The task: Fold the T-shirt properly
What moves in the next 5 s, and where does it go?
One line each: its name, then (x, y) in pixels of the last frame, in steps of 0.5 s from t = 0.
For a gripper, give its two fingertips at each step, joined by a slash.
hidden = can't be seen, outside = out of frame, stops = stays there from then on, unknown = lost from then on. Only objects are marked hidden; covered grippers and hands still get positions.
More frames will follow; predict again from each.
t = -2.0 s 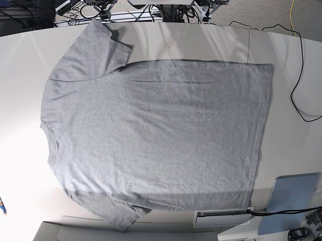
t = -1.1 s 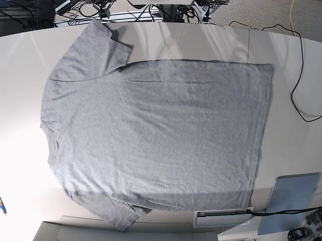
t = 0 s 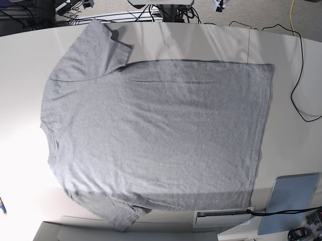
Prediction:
robot's left gripper: outside outside (264, 35)/(259, 28) (262, 67)/(256, 53) (268, 74)/(262, 61) (263, 87)/(258, 75) (260, 76)/(259, 75) stops
robot's right gripper: outside outside (58, 12)/(54, 15) (40, 24)/(27, 38) (42, 31)/(29, 45) (41, 31)/(27, 45) (47, 33)/(35, 48) (60, 46)/(51, 61) (65, 47)/(58, 62) (74, 59)/(68, 73) (73, 60)/(72, 61)

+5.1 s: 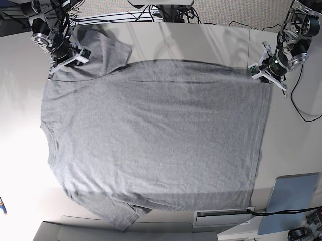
grey T-shirt: (151, 130) (149, 116) (148, 107) (147, 110) (145, 122) (145, 126) (145, 129) stops
robot's left gripper: (260, 77)/(260, 76) (262, 56)/(261, 55) (260, 39)/(260, 38) (267, 56)/(266, 55) (260, 79)/(260, 78) (260, 89)/(259, 88) (261, 95)/(261, 95) (262, 102)/(261, 102) (262, 111)/(261, 110) (261, 114)/(261, 113) (265, 117)/(258, 109)
robot's right gripper: (70, 60)/(69, 61) (57, 41)/(57, 42) (54, 24)/(54, 25) (44, 55)/(44, 56) (50, 83)/(49, 84) (55, 110)/(54, 111) (56, 112)/(55, 113) (56, 112)/(55, 113) (56, 112)/(55, 113) (56, 112)/(55, 113) (59, 108)/(51, 117)

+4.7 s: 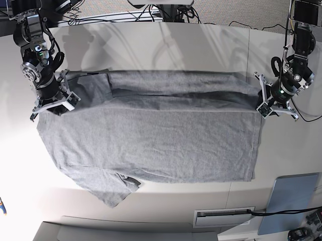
grey T-shirt: (145, 129) (145, 129) (145, 129) (147, 116) (149, 95) (151, 86) stops
robot's left gripper: (263, 116)/(259, 112) (259, 114)/(258, 114) (235, 102)/(235, 102) (233, 89)/(233, 89) (238, 53)/(238, 53) (246, 48)/(245, 48) (273, 118)/(261, 116) (272, 137)/(262, 137) (266, 136)/(257, 136) (258, 135)/(257, 135) (257, 135)/(256, 135)
robot's right gripper: (57, 111)/(55, 113) (54, 110)/(50, 112) (54, 97)/(54, 97) (57, 83)/(57, 84) (55, 57)/(55, 57) (49, 60)/(49, 60) (48, 92)/(34, 96) (70, 83)/(56, 88) (84, 77)/(70, 82) (76, 91)/(61, 97) (78, 137)/(65, 141)

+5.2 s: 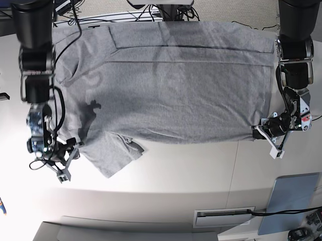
grey T-shirt: (151, 86) (151, 86) (151, 85) (153, 80) (155, 67) (154, 61) (154, 58) (153, 57) stops
robot's left gripper: (257, 135)/(256, 135) (257, 135)/(256, 135) (257, 136)/(256, 136) (266, 127)/(265, 127) (272, 99)/(271, 99) (271, 79)/(270, 79) (270, 74)/(269, 74) (271, 75)/(270, 74) (269, 76)/(268, 76) (270, 74)/(269, 73) (276, 75)/(264, 71)
robot's right gripper: (76, 151)/(64, 154) (81, 144)/(70, 147) (81, 142)/(80, 142) (64, 137)/(64, 137) (49, 99)/(49, 100) (50, 67)/(50, 67) (50, 52)/(49, 52) (47, 52)/(47, 52) (44, 49)/(44, 49) (48, 47)/(38, 52) (48, 50)/(37, 55)

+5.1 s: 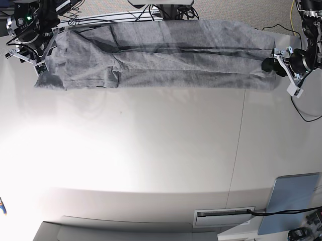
grey T-shirt: (155, 56) (155, 56) (157, 56) (167, 58) (177, 61) (160, 59) (152, 59) (150, 58) stops
robot's left gripper: (278, 74)/(265, 70) (273, 67)/(263, 67) (266, 63)/(265, 63) (277, 71)/(276, 71) (278, 83)/(276, 82) (212, 68)/(210, 67) (181, 66)/(179, 65) (158, 79)/(146, 68) (193, 85)/(179, 76) (187, 81)/(174, 72) (187, 81)/(174, 72)
robot's right gripper: (48, 50)/(37, 55) (48, 51)/(37, 56) (49, 52)/(37, 56) (51, 57)/(39, 62) (75, 64)/(63, 69) (75, 64)/(63, 69) (75, 64)/(63, 69) (74, 63)/(63, 68) (72, 58)/(60, 62) (70, 49)/(61, 51) (79, 51)/(69, 52)

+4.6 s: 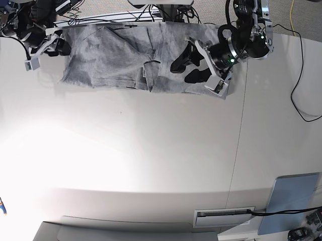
grey T-shirt: (148, 58) (149, 58) (149, 58) (148, 60) (144, 63) (140, 67) (139, 70) (144, 70) (149, 70) (150, 71) (152, 72)
robot's left gripper: (187, 81)/(174, 72) (187, 81)/(174, 72) (187, 82)/(174, 72) (188, 81)/(174, 72) (193, 79)/(180, 69) (197, 75)/(184, 67) (179, 66)/(167, 58) (180, 66)/(169, 58) (214, 79)/(203, 74) (169, 50)/(168, 48) (178, 49)/(177, 48)
robot's right gripper: (70, 50)/(60, 52) (80, 53)/(70, 54) (96, 50)/(87, 52) (100, 54)/(94, 55) (88, 64)/(86, 65) (63, 79)/(61, 80) (141, 71)/(139, 72) (172, 64)/(161, 72) (178, 72)/(167, 81) (108, 105)/(108, 105) (108, 100)/(108, 100)

